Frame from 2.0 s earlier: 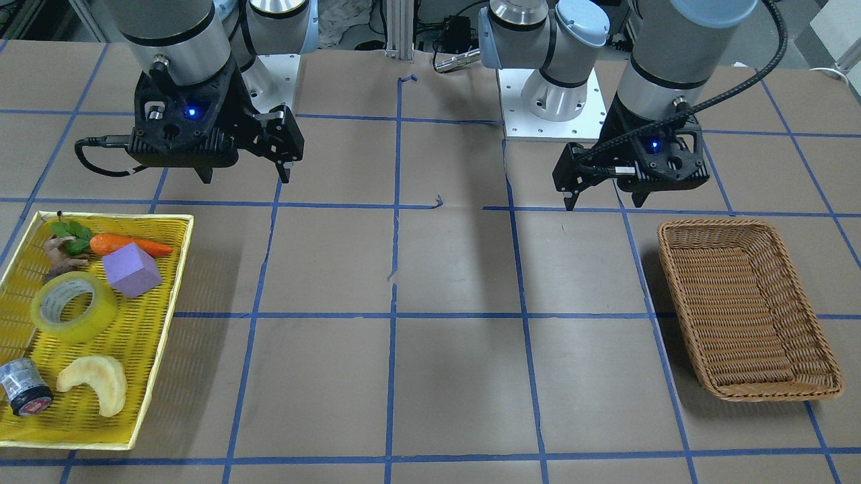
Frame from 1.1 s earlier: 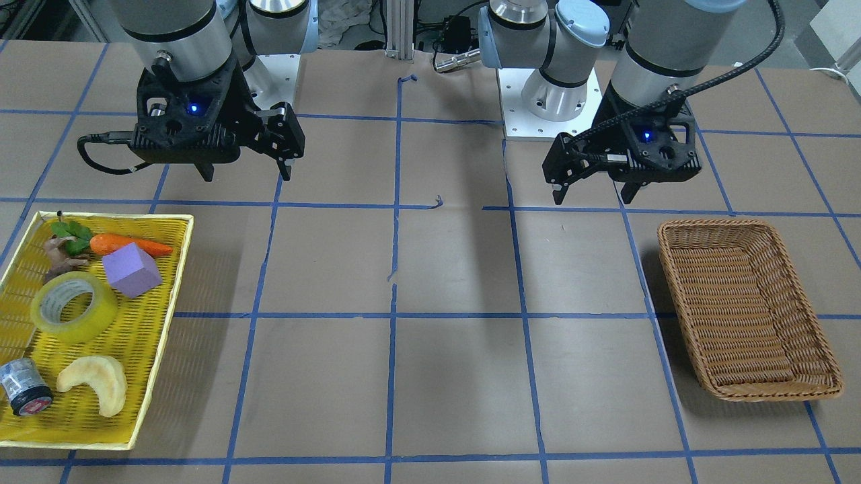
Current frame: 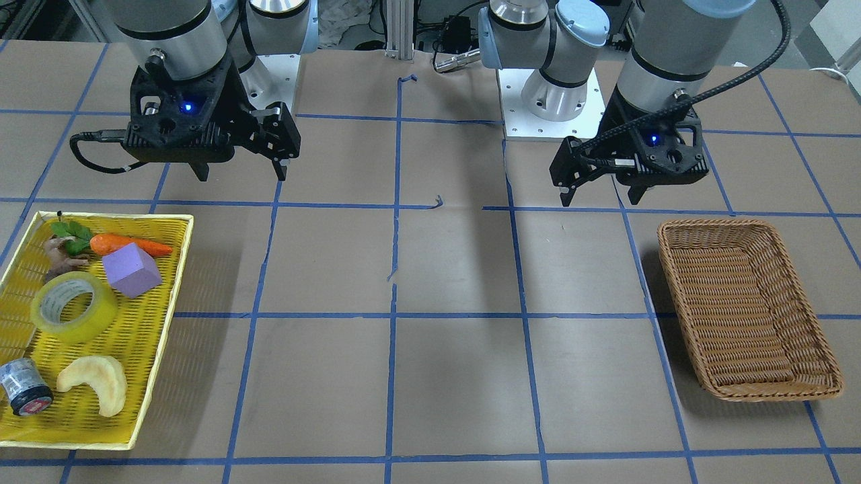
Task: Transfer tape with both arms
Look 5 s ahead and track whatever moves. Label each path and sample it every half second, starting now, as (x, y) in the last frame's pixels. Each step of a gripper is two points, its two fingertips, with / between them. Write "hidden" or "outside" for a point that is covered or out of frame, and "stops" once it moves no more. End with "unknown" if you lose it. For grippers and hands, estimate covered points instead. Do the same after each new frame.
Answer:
yellow tape roll: (74, 307) (74, 307) (74, 307) (74, 307) (74, 307) (74, 307) (74, 307) (88, 341) (101, 374) (156, 398) (264, 409)
robot's right gripper: (282, 175)/(211, 176) (281, 175)/(210, 176) (260, 182)/(188, 185) (171, 210)/(97, 223) (71, 273)/(3, 301) (60, 313)/(3, 340) (68, 312)/(34, 328) (42, 323)/(28, 329) (26, 366)/(9, 372) (143, 433)/(127, 439) (296, 443)/(282, 446)

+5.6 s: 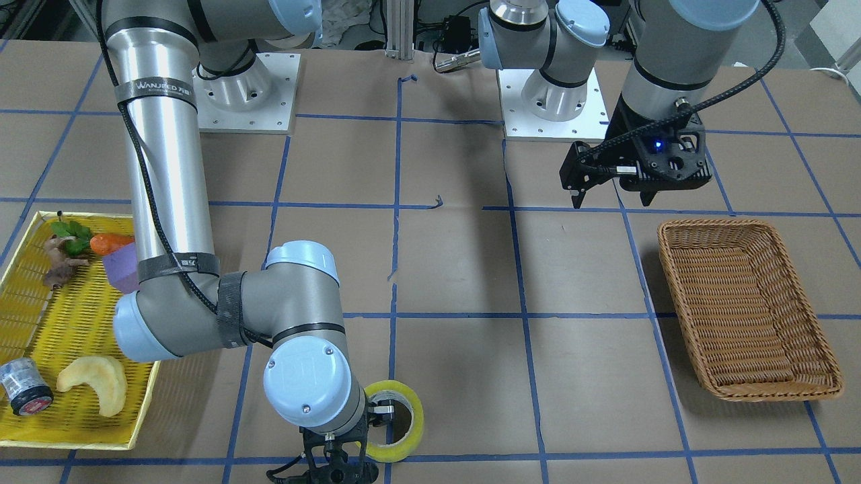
yellow tape roll: (389, 421) (386, 421) (385, 421) (385, 421) (385, 421) (385, 421) (383, 419) (381, 416) (476, 394) (588, 368) (713, 315)
robot's left gripper: (640, 202)/(577, 204) (639, 205)/(577, 208) (637, 239)/(575, 243) (587, 333)/(528, 337) (508, 394)/(449, 398) (456, 410)/(402, 414) (436, 411)/(388, 414) (416, 415)/(403, 416) (449, 411)/(436, 412) (612, 372)/(598, 374) (761, 314)/(748, 314)
robot's right gripper: (366, 422)/(353, 424) (384, 416)/(343, 423) (354, 361)/(287, 371) (250, 249)/(178, 251) (248, 201)/(178, 202) (245, 200)/(172, 202) stops

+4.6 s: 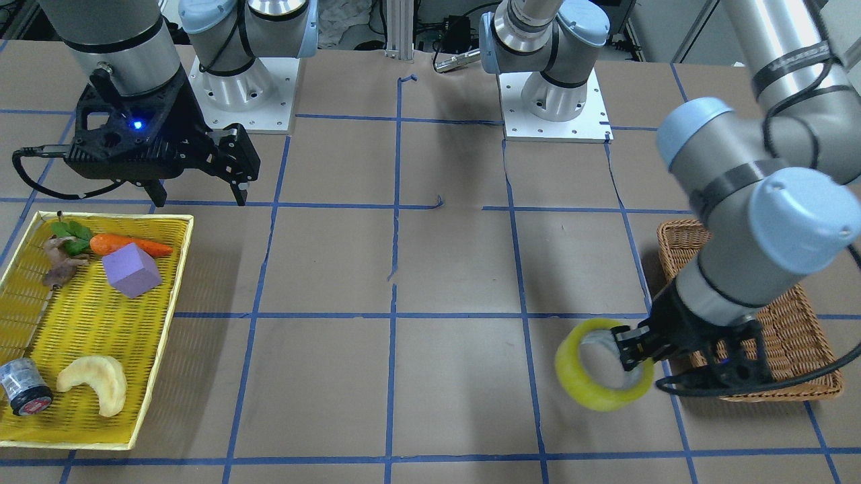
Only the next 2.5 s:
yellow tape roll: (604, 364) (731, 307) (746, 303) (743, 308) stops
robot's left gripper: (638, 364)/(625, 365) (771, 307)/(758, 307) (790, 296)/(779, 296) (800, 295)/(772, 295) (825, 255)/(775, 261) (737, 221)/(679, 229)

